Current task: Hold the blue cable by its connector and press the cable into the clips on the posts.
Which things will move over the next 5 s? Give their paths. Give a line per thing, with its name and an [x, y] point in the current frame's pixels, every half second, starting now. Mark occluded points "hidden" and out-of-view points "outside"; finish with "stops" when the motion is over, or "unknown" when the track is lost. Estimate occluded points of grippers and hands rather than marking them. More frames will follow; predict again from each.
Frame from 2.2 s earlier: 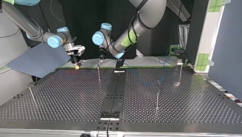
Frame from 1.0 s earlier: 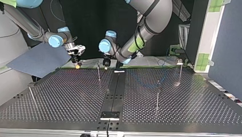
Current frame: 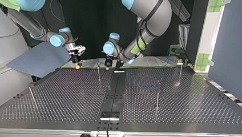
blue cable: [132, 75] [132, 77] [132, 79] [132, 81] [131, 83] [131, 80] [130, 77] stops
robot's left gripper: [108, 69] [109, 72] [107, 77] [109, 79] [110, 77] [107, 70] [103, 67] [104, 60] stops
robot's right gripper: [79, 65] [78, 68] [76, 70] [75, 69] [74, 70] stops

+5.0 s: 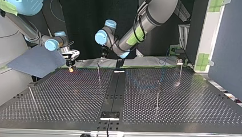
robot's left gripper: [103, 59] [105, 58] [108, 59] [109, 56] [111, 53] [119, 53] [126, 49] [133, 40] stops
robot's right gripper: [73, 68] [73, 68] [73, 68] [73, 68] [74, 68] [74, 68] [73, 68] [68, 71] stops

